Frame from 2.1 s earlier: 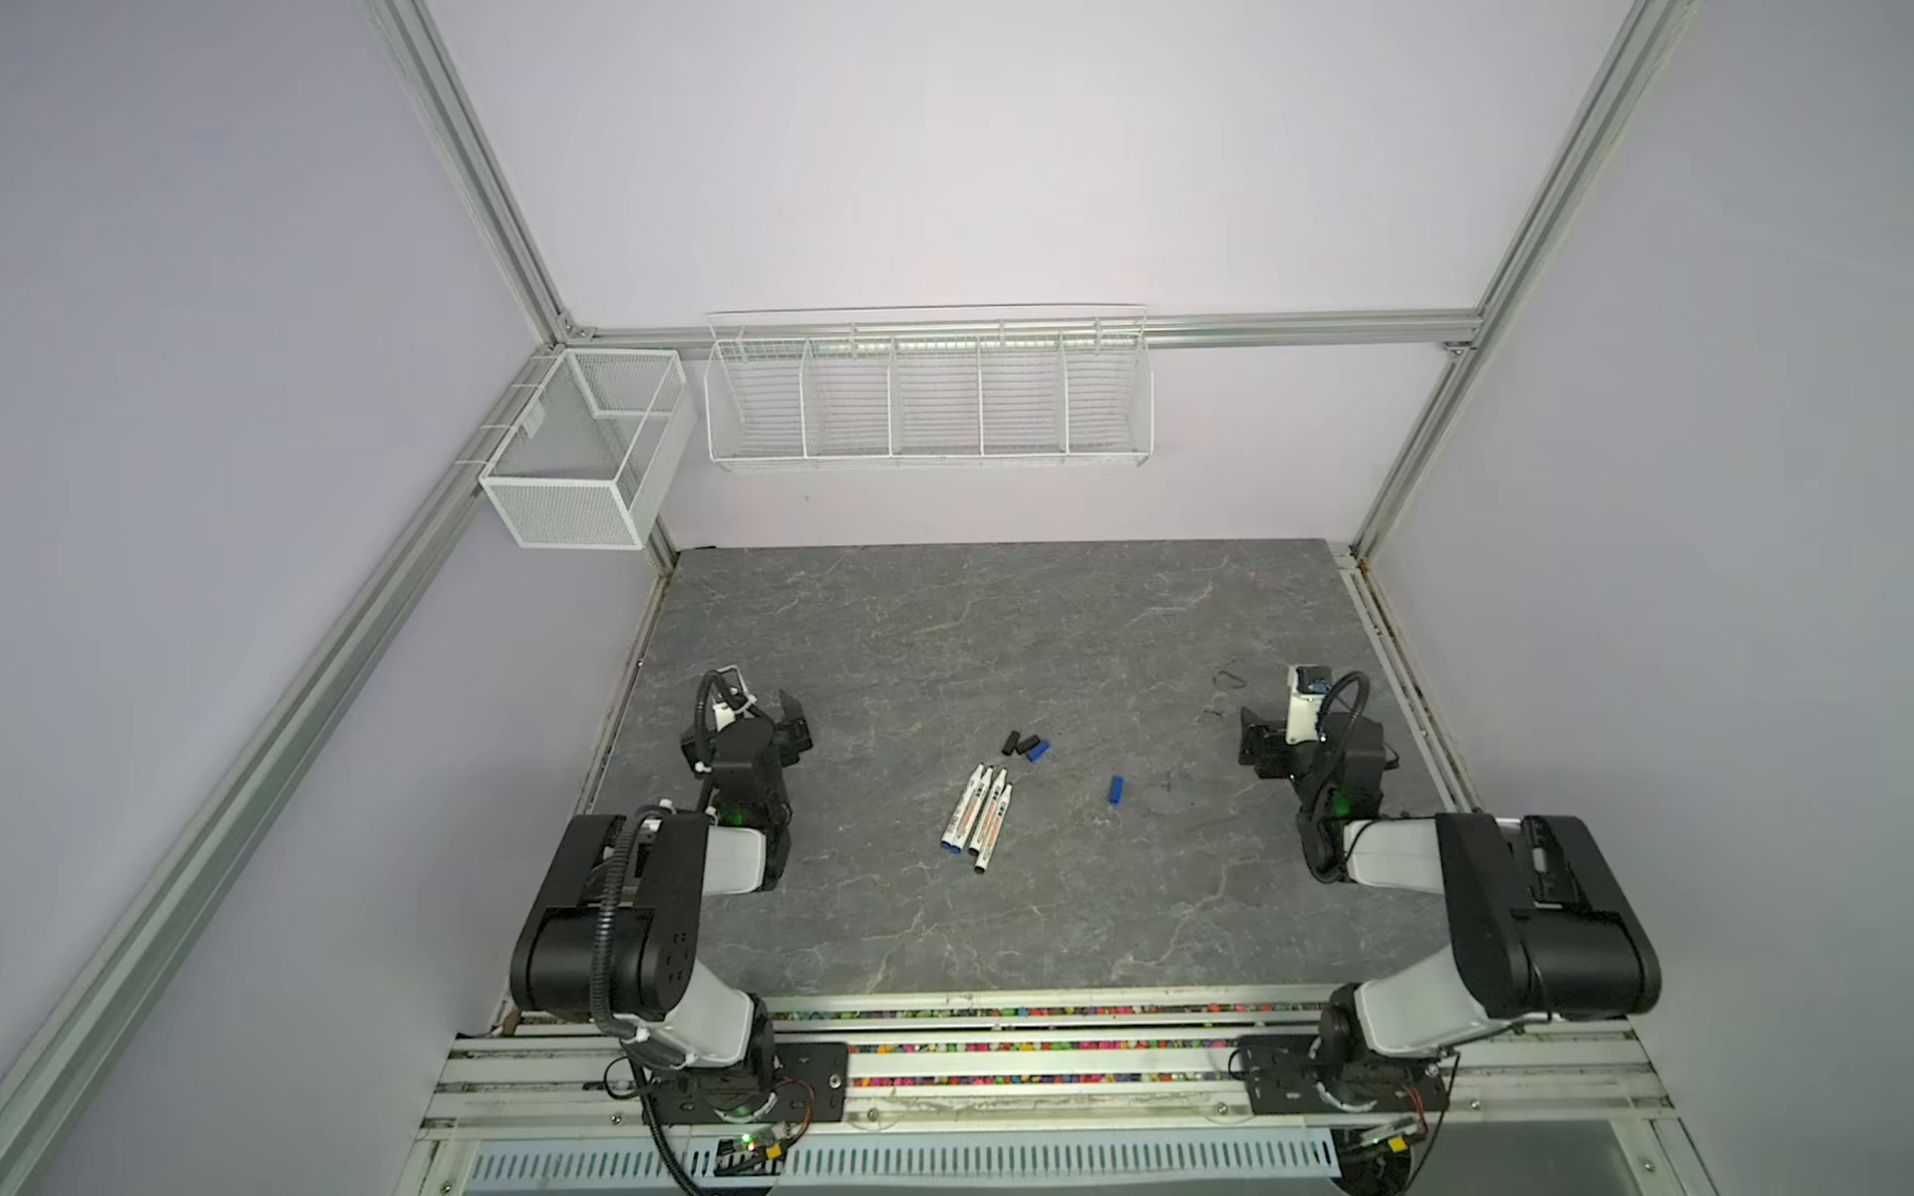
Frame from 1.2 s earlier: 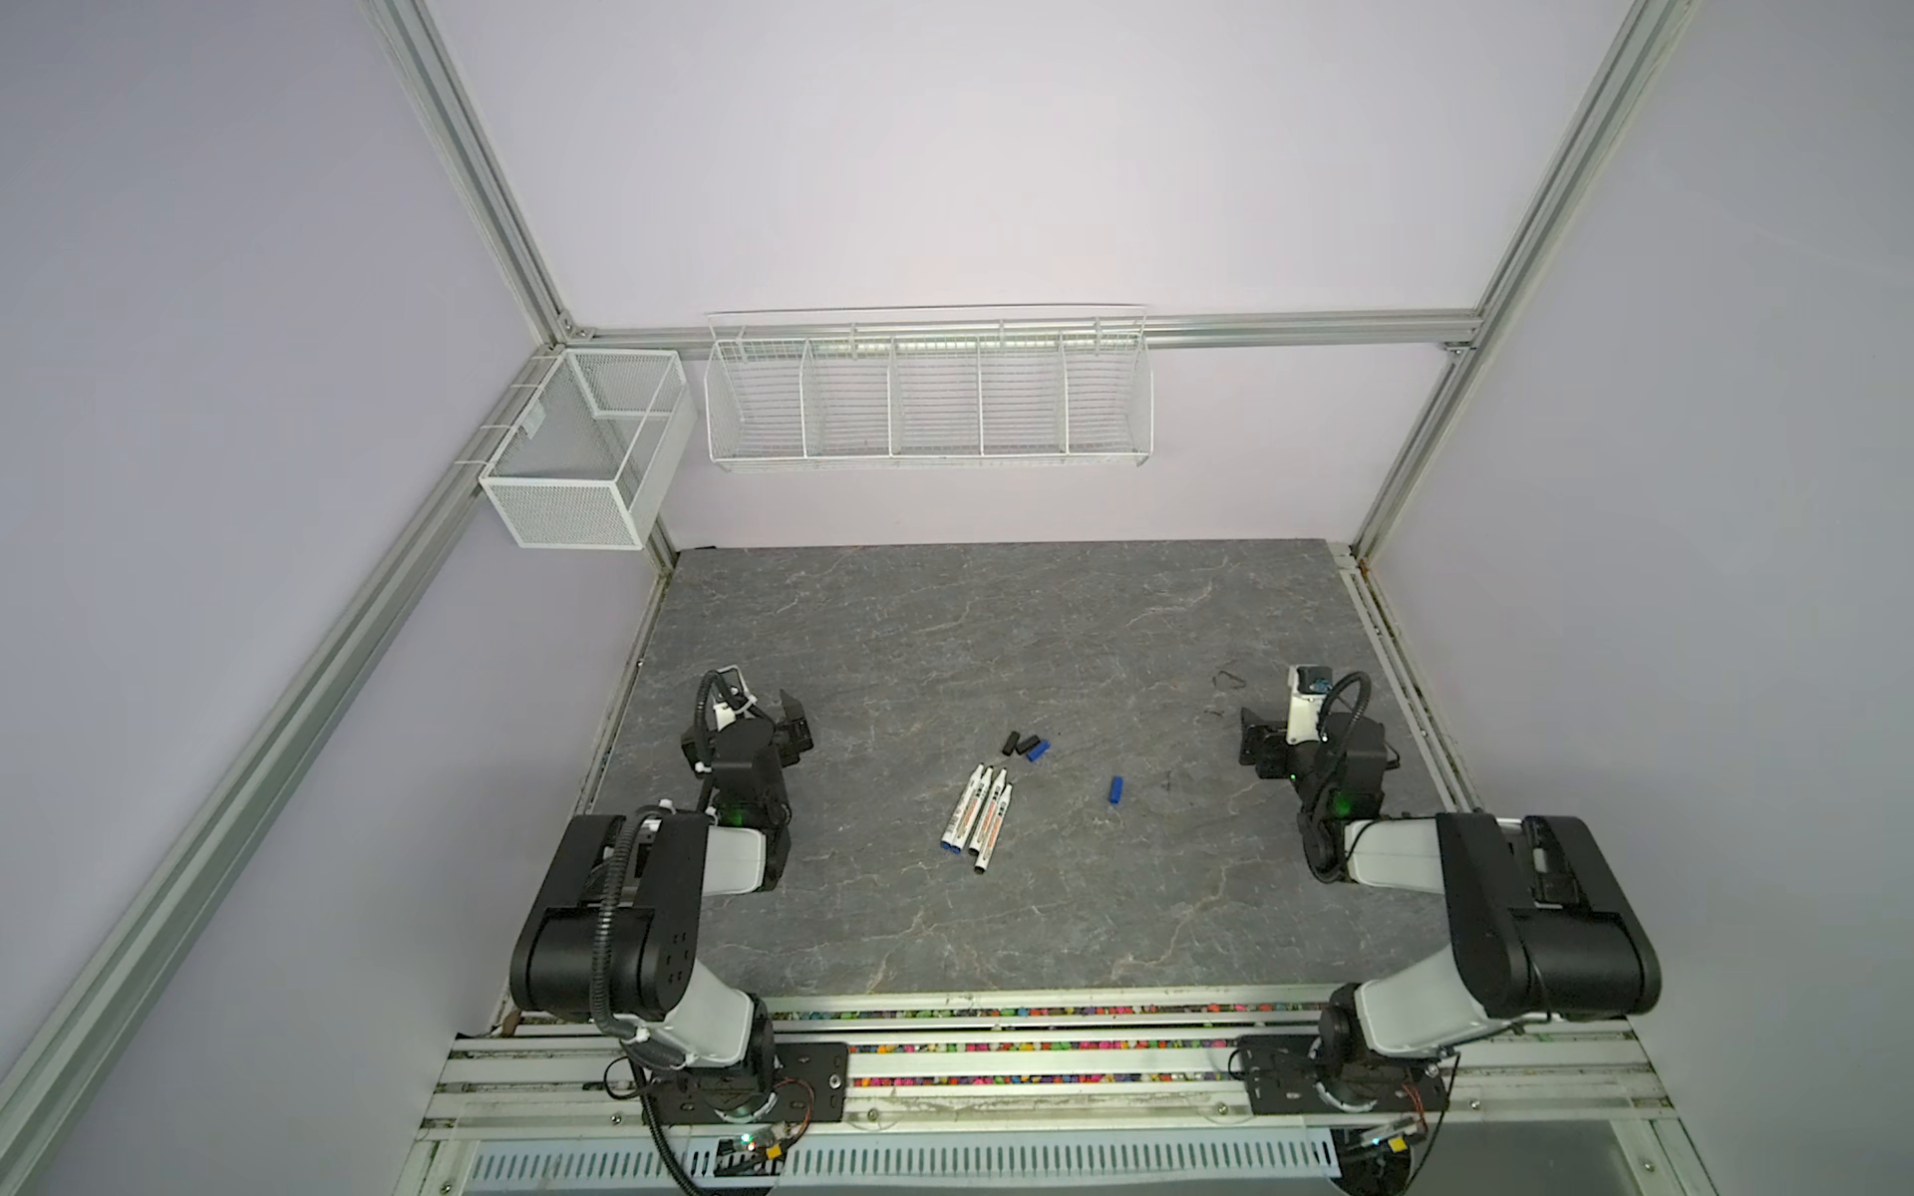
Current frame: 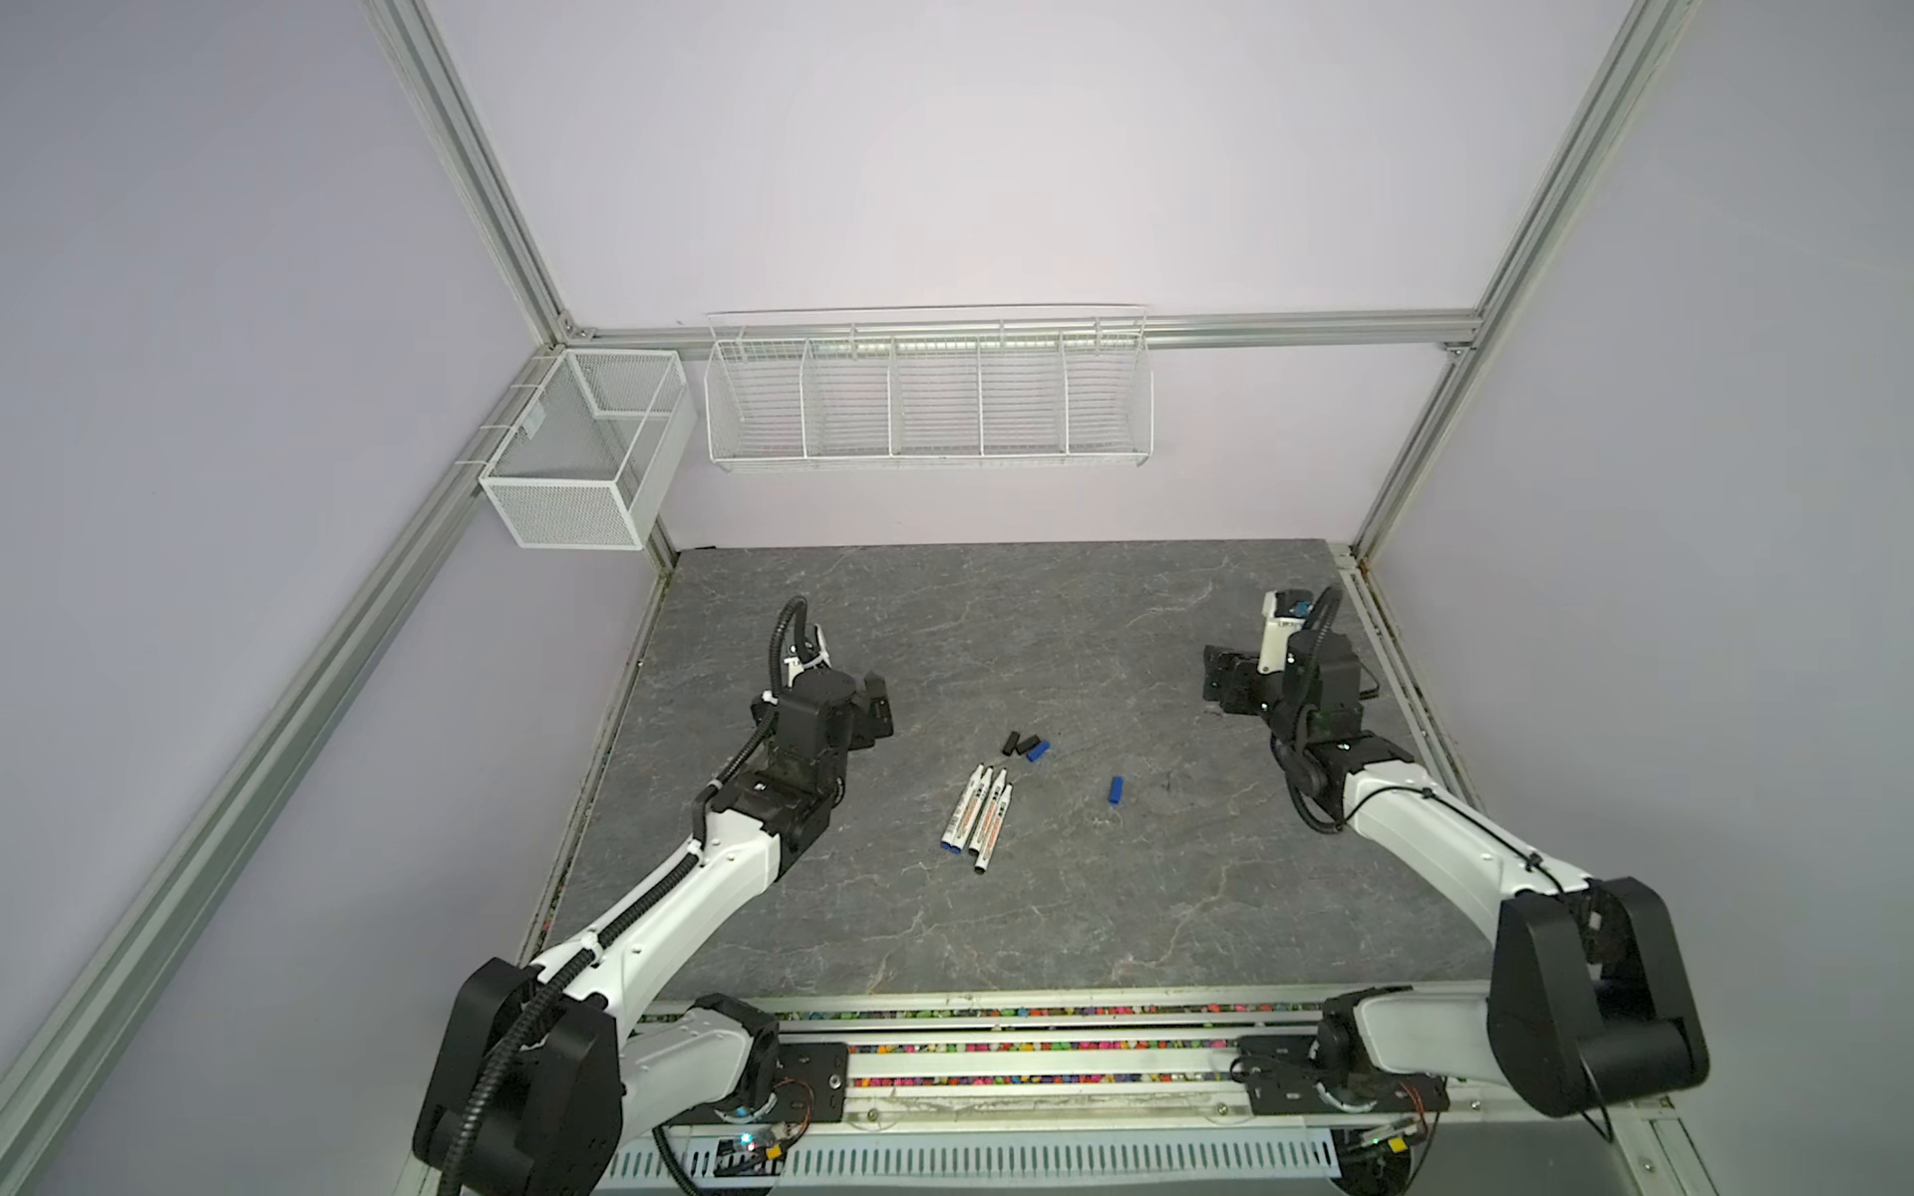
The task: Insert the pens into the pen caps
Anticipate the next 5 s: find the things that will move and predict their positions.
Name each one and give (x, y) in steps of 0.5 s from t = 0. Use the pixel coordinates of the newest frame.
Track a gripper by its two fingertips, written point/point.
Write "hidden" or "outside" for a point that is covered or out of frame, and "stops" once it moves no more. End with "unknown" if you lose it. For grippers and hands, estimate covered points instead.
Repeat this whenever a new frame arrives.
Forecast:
white pen with blue end: (963, 804) (963, 804) (963, 804) (961, 804) (950, 804) (945, 798) (963, 763) (993, 715) stops
robot's left gripper: (792, 691)/(871, 680) (905, 771)/(964, 772) (928, 784)/(971, 787) (936, 796)/(970, 798) (936, 798)/(960, 800) (936, 810)/(940, 810) (973, 723)/(977, 724) (993, 729)/(998, 730) (1006, 734)/(1010, 736) (998, 724)/(1028, 732) (1032, 722)/(1040, 725)
robot's right gripper: (1209, 647)/(1268, 653) (1173, 671)/(1229, 676) (1171, 678)/(1225, 682) (1171, 678)/(1225, 682) (1171, 679)/(1225, 683) (1175, 678)/(1229, 681) (1062, 689)/(1104, 681) (973, 694)/(1000, 680) (981, 689)/(986, 687) (984, 692)/(988, 690) (997, 692)/(1000, 690)

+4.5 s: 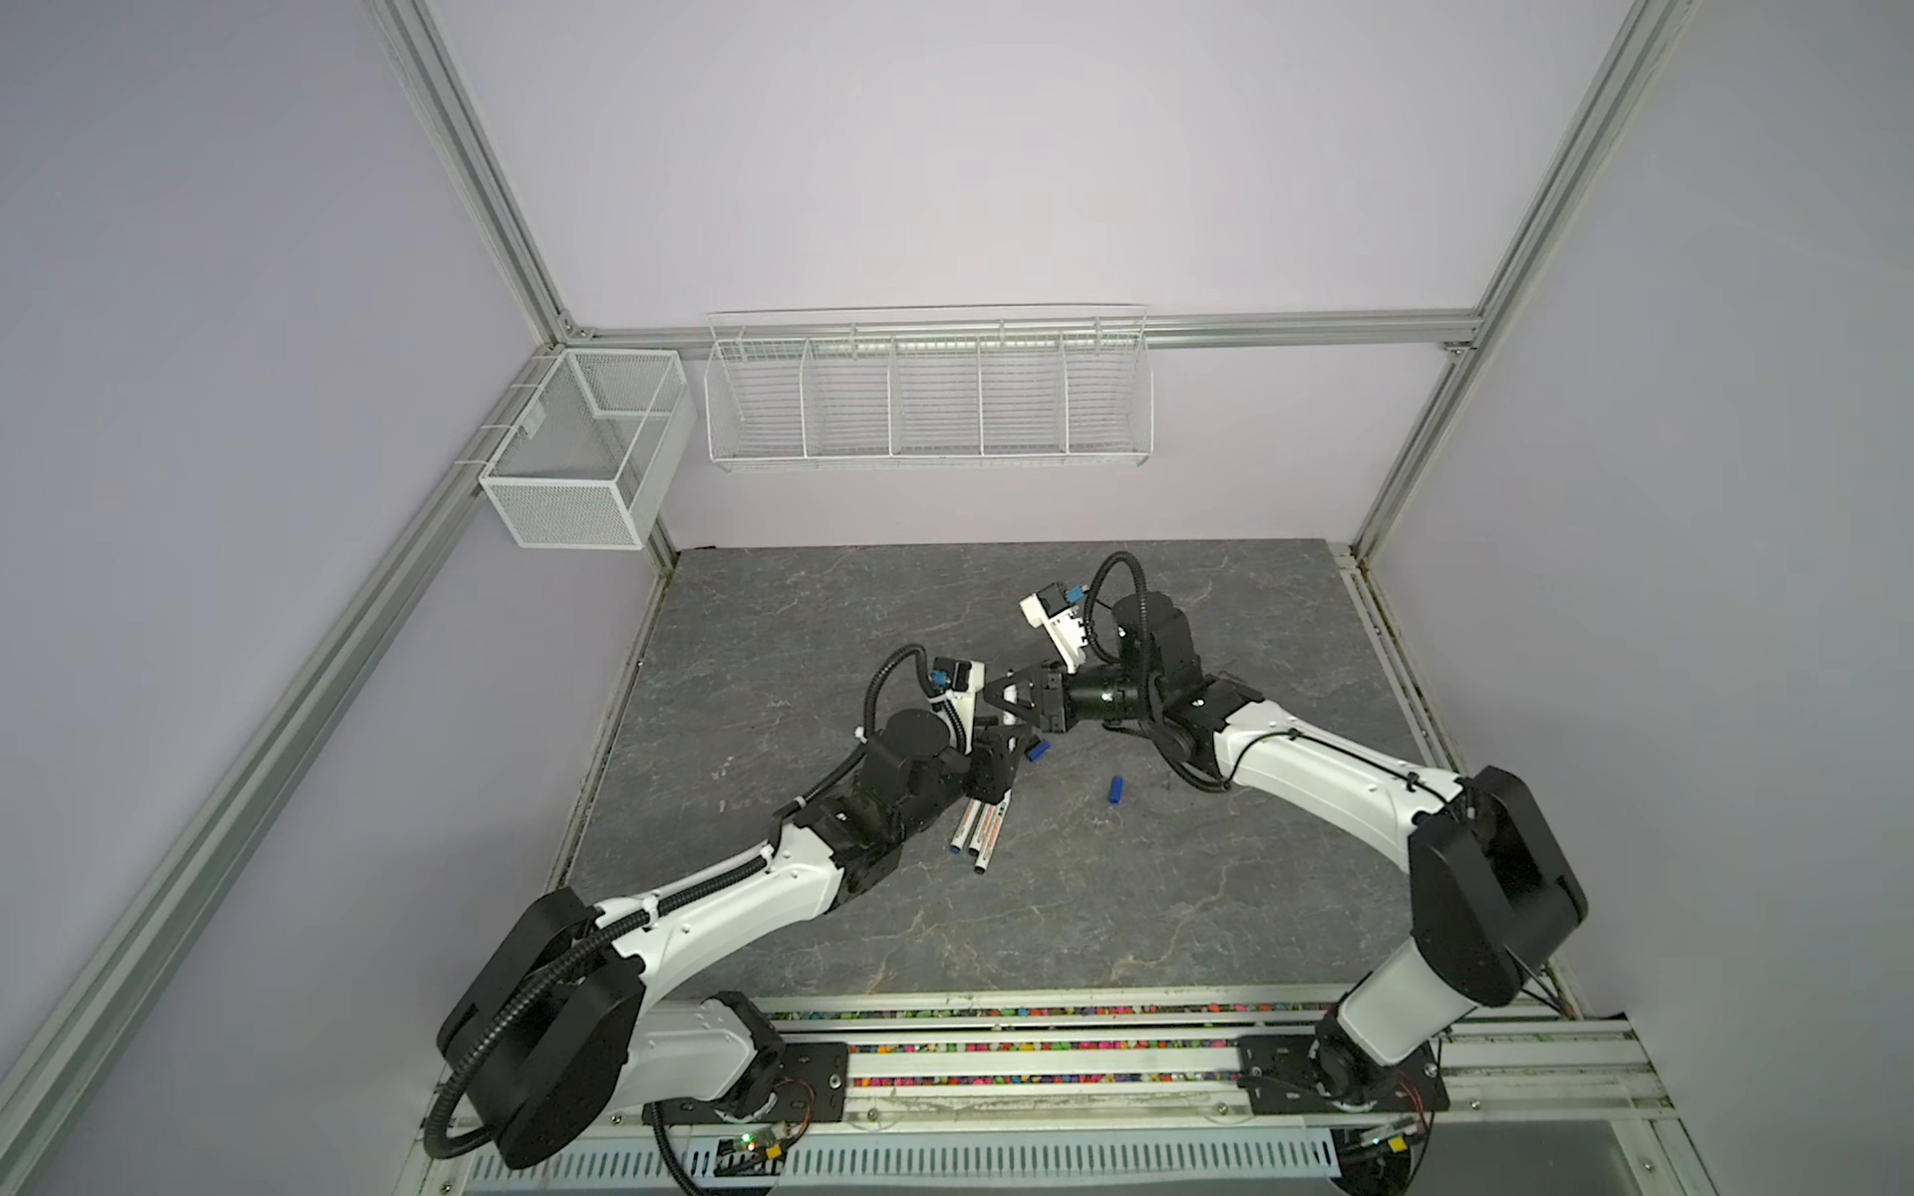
white pen with blue end: (1008, 730) (998, 728) (985, 727) (970, 729) (973, 736) (992, 747) (1029, 767) (1035, 759) stops
blue pen cap: (1115, 789) (1115, 789) (1115, 789) (1114, 789) (1110, 781) (1097, 753) (1044, 686) stops
robot's left gripper: (998, 724)/(1028, 732) (1032, 722)/(1040, 725) (988, 723)/(997, 724) (978, 726)/(986, 726) (972, 733)/(980, 733) (1006, 749)/(1014, 751) (1048, 772)/(1055, 776) (1054, 761)/(1060, 765) stops
robot's right gripper: (984, 692)/(988, 690) (997, 692)/(1000, 690) (1077, 689)/(1117, 687) (1106, 783)/(1143, 779) (1105, 784)/(1122, 782) (1087, 719)/(1093, 718) (1034, 661)/(1038, 659) (1035, 671)/(1040, 669) stops

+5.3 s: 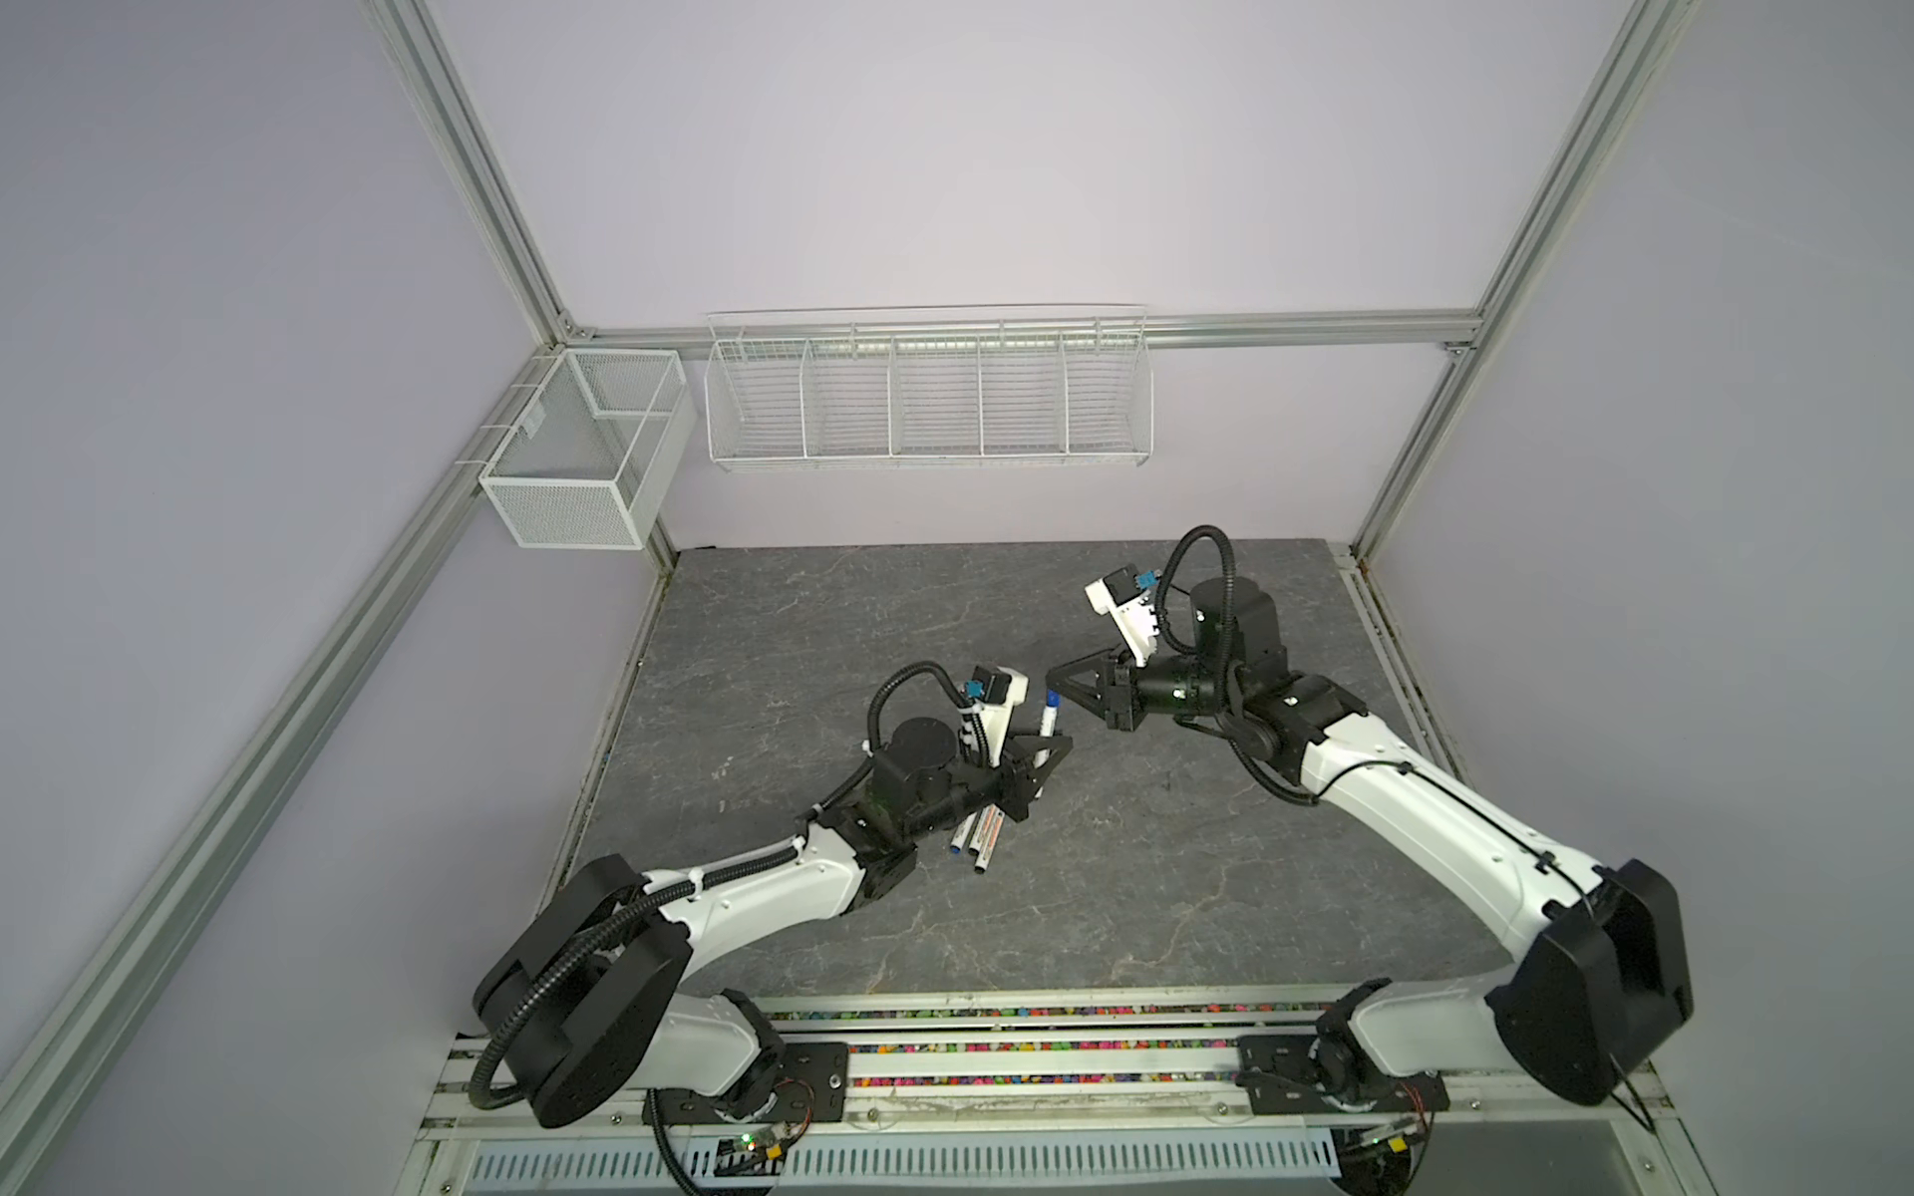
robot's right gripper: (1046, 681)/(1049, 679) (1046, 682)/(1049, 679) (1044, 687)/(1046, 684) (1039, 720)/(1049, 707) (1051, 693)/(1075, 673) (1035, 665)/(1043, 660) (1039, 659)/(1043, 656) (1040, 657)/(1043, 655) (1034, 666)/(1037, 663) (1025, 674)/(1029, 670) (1023, 686)/(1027, 682)

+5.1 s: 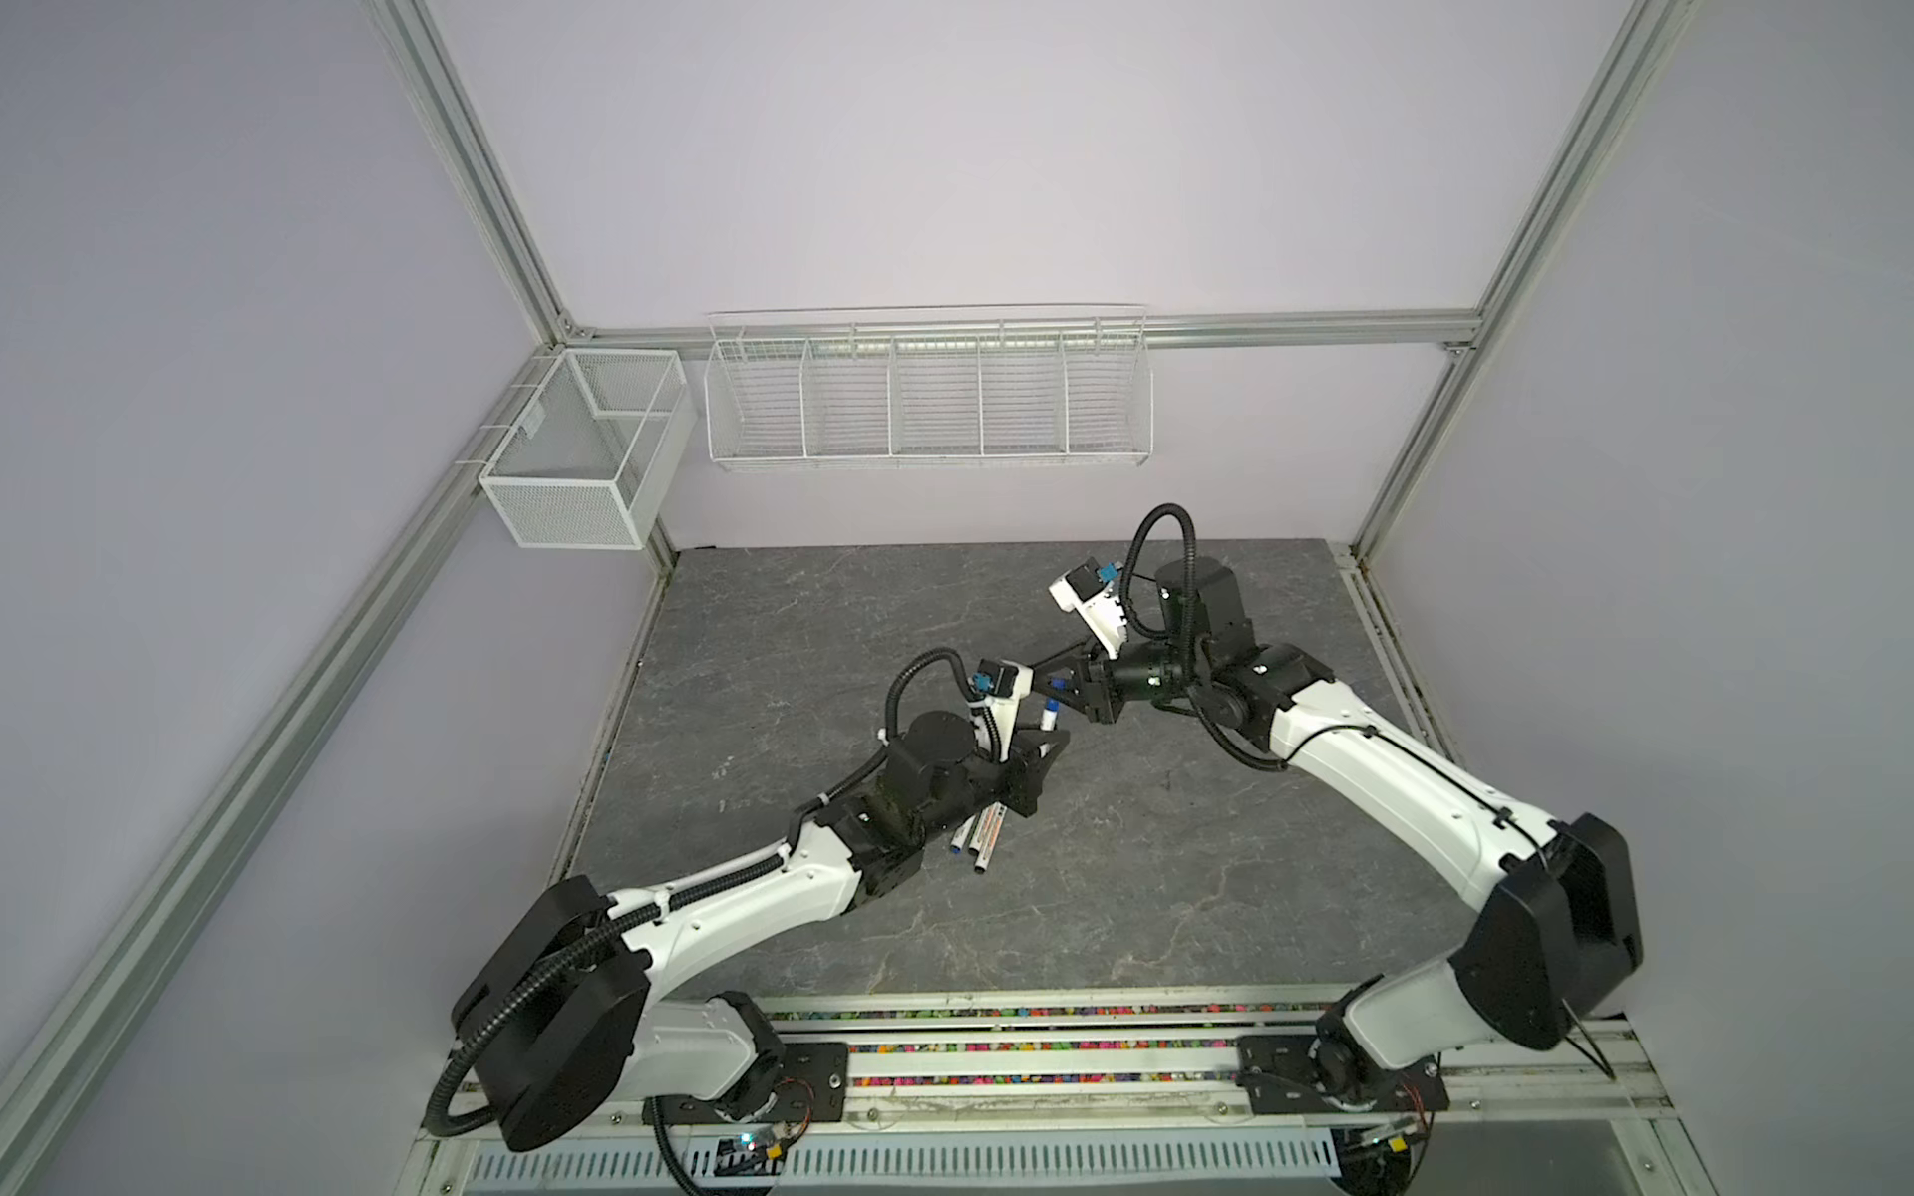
white pen with blue end: (1038, 745) (1038, 747) (1032, 747) (1039, 753) (1008, 723) (952, 695) (943, 721) (948, 724) hidden (948, 724) (948, 724)
blue pen cap: (1056, 694) (1059, 697) (1053, 697) (1054, 698) (1014, 666) (951, 640) hidden hidden hidden (939, 688) (939, 688)
robot's left gripper: (1052, 724)/(1060, 728) (1051, 725)/(1058, 729) (1045, 726)/(1053, 730) (1053, 722)/(1060, 725) (999, 680)/(1006, 681) (954, 670)/(960, 668) (944, 707)/(954, 706) (932, 713)/(962, 711) (952, 787)/(986, 791) (950, 807)/(981, 811) (951, 816)/(974, 820)
robot's right gripper: (1026, 687)/(1029, 683) (1027, 690)/(1030, 686) (1024, 693)/(1028, 690) (1039, 699)/(1043, 696) (1047, 691)/(1066, 686) (1089, 668)/(1116, 669) (1099, 681)/(1129, 682) stops

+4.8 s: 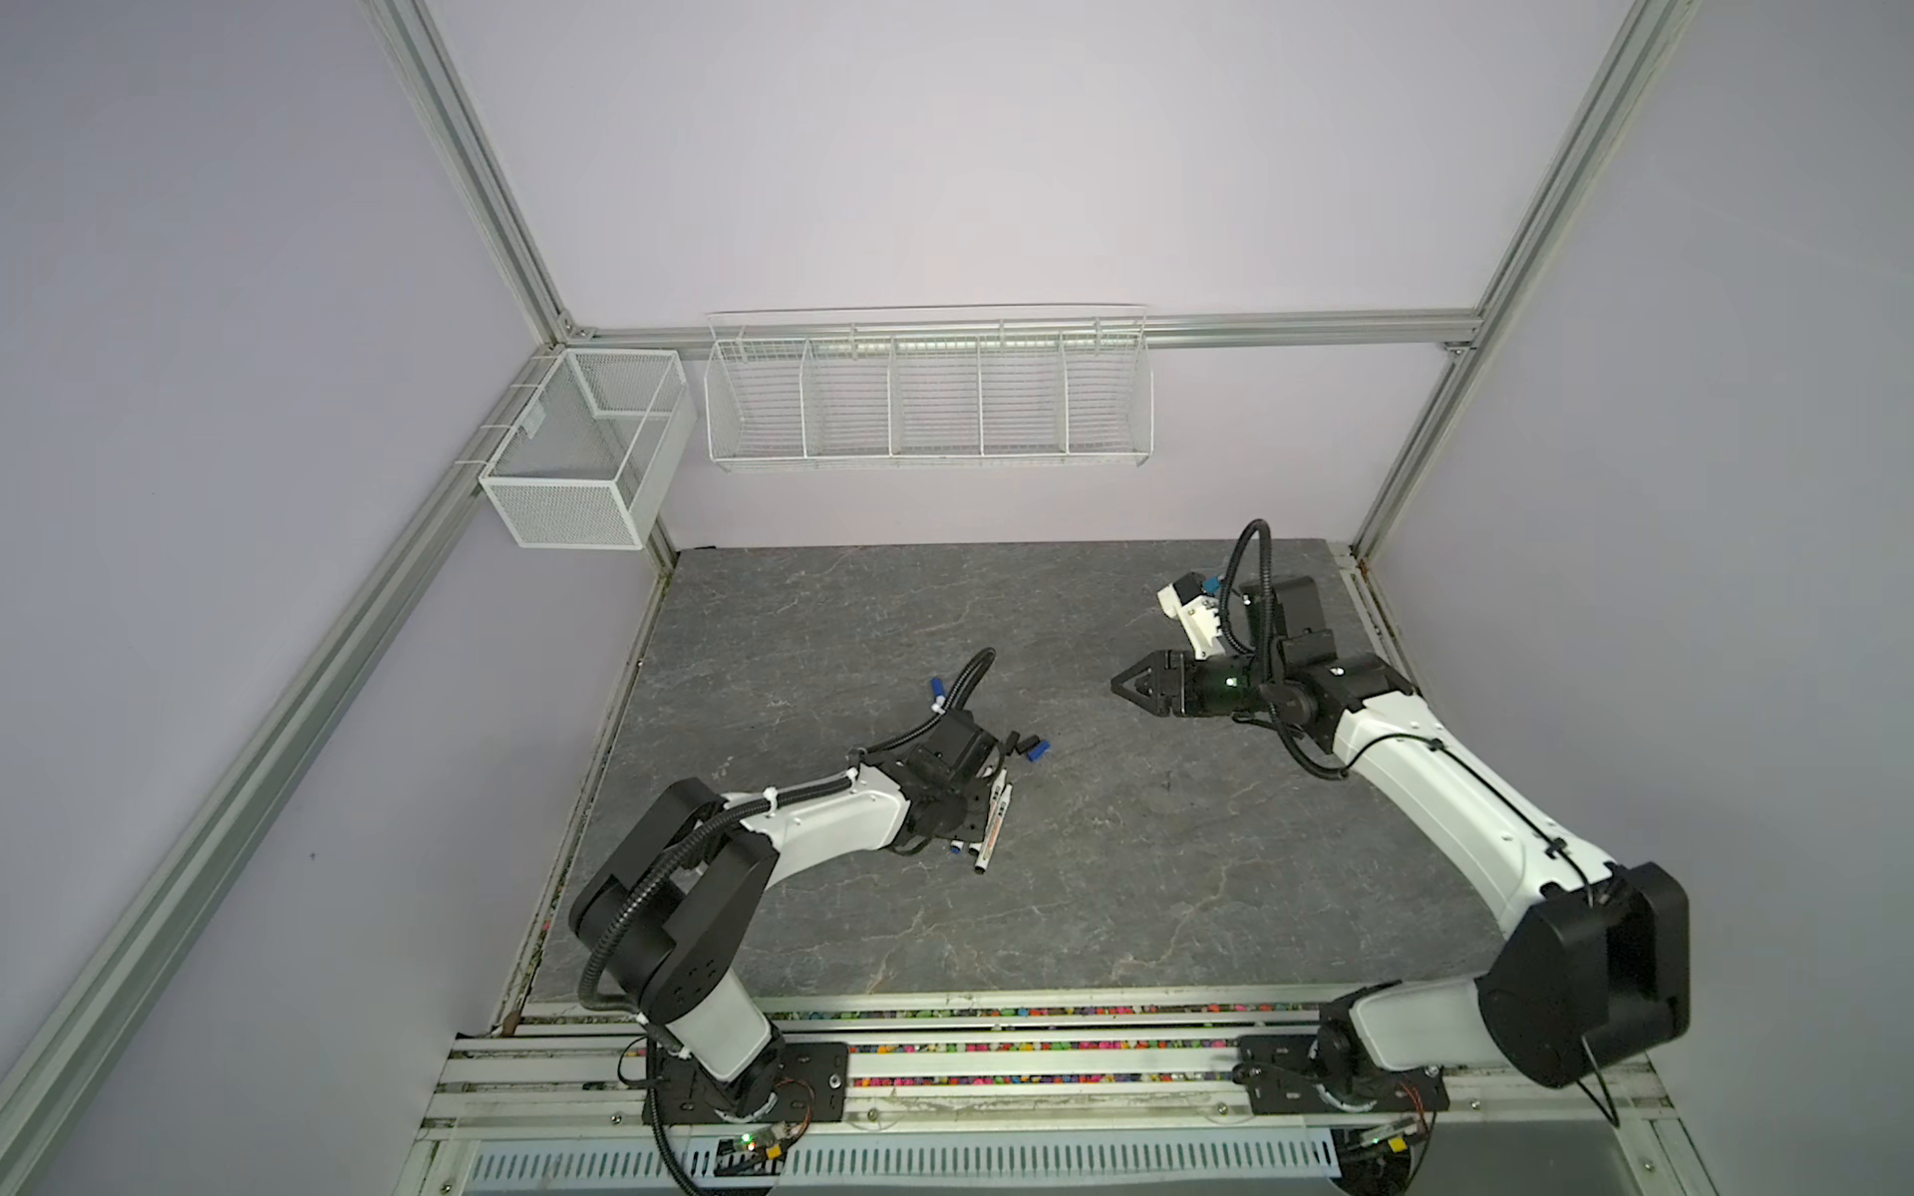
white pen with blue end: (972, 810) (966, 810) (984, 759) (1005, 730) (1008, 742) (1010, 737) (1002, 725) (973, 713) (942, 710) stops
robot's left gripper: (950, 813)/(978, 818) (958, 821)/(964, 823) (979, 779)/(985, 780) (1002, 748)/(1008, 750) (1010, 742)/(1016, 744) (1012, 731)/(1031, 736) (1030, 738)/(1035, 741) (966, 727)/(973, 727) (944, 731)/(952, 730) stops
robot's right gripper: (1113, 683)/(1138, 686) (1113, 684)/(1139, 686) (1099, 693)/(1124, 693) (1016, 705)/(1040, 700) (1006, 698)/(1015, 697) (1008, 699)/(1012, 699) (1011, 697)/(1015, 697) (1031, 710)/(1065, 710) (1034, 750)/(1071, 746) stops

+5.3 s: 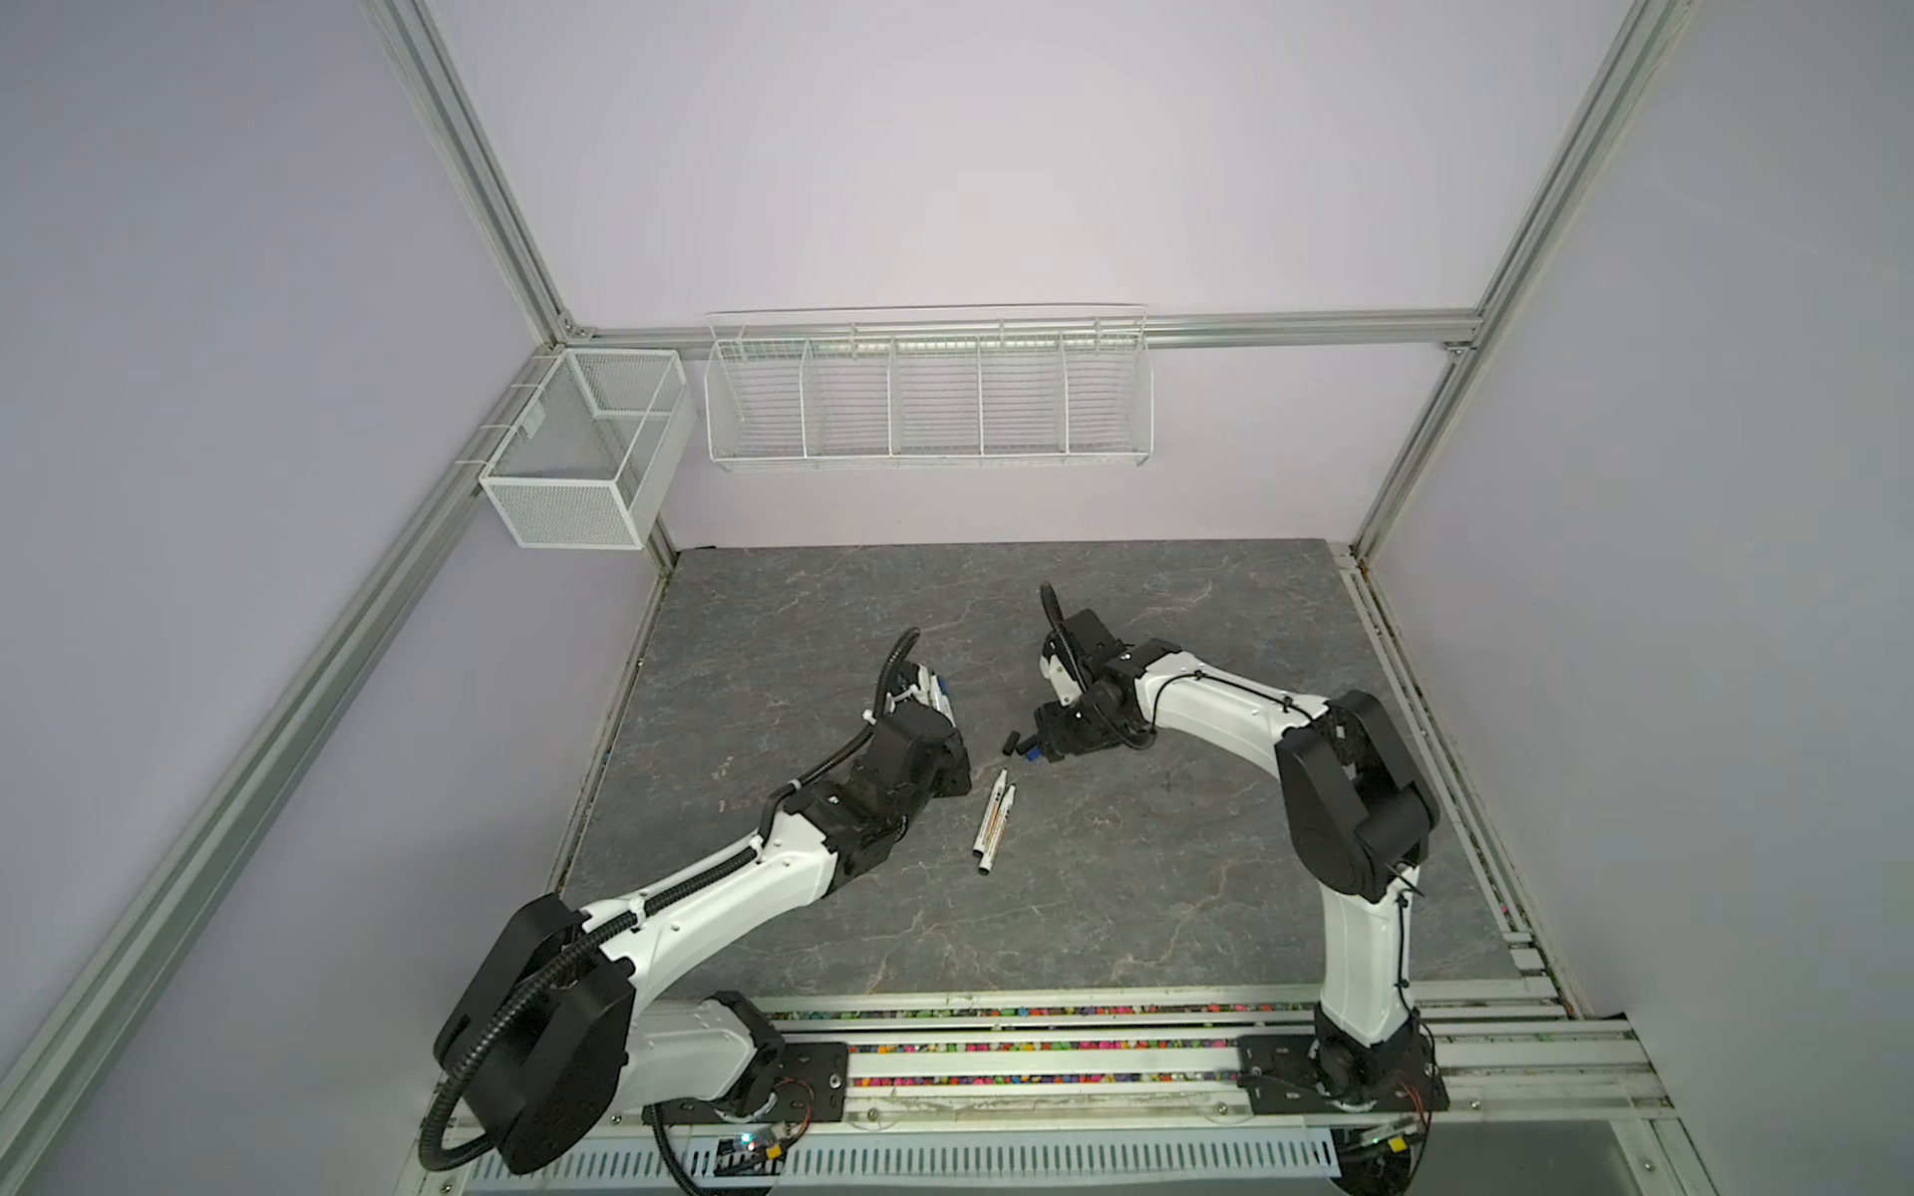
white pen with blue end: (939, 718) (942, 718) (942, 718) (942, 720) (942, 721) (944, 721) (945, 721) (946, 722) (963, 733) (1031, 755) (1068, 765)
blue pen cap: (1032, 750) (1032, 750) (1032, 751) (1035, 753) hidden hidden (1071, 730) hidden hidden hidden (1104, 670)
robot's left gripper: (945, 738)/(953, 738) (947, 741)/(955, 740) (946, 743)/(954, 743) (946, 744)/(954, 743) (946, 744)/(954, 744) (946, 744)/(954, 744) (950, 746)/(957, 745) (950, 747)/(958, 747) (964, 758)/(972, 758) (1036, 776)/(1043, 779) (1072, 782)/(1079, 786)
robot's right gripper: (1041, 747)/(1078, 739) (1026, 746)/(1062, 736) (1041, 751)/(1077, 740) (1041, 747)/(1077, 736) (1023, 752)/(1059, 737) (1037, 749)/(1073, 735) (1076, 737)/(1115, 729) (1055, 722)/(1082, 717) (1063, 724)/(1069, 723) (1113, 666)/(1118, 666) (1091, 655)/(1095, 654)

